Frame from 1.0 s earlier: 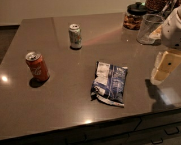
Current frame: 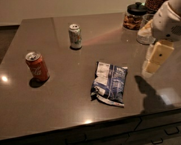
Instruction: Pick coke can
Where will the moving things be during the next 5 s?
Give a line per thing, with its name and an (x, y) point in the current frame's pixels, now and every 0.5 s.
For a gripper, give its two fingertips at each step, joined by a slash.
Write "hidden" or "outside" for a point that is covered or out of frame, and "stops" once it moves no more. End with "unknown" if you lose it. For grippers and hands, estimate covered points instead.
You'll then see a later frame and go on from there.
red coke can: (38, 67) (38, 67) (38, 67) (38, 67) (38, 67) (38, 67) (38, 67) (38, 67) (37, 67) (36, 67) (38, 60)
robot gripper: (146, 75)/(139, 33) (124, 76)/(122, 36) (102, 76)/(106, 39) (80, 76)/(89, 42) (61, 77)/(75, 43) (47, 78)/(63, 45) (37, 79)/(54, 48) (28, 80)/(46, 49) (23, 77)/(40, 50) (24, 70)/(35, 56) (28, 61)/(37, 48)

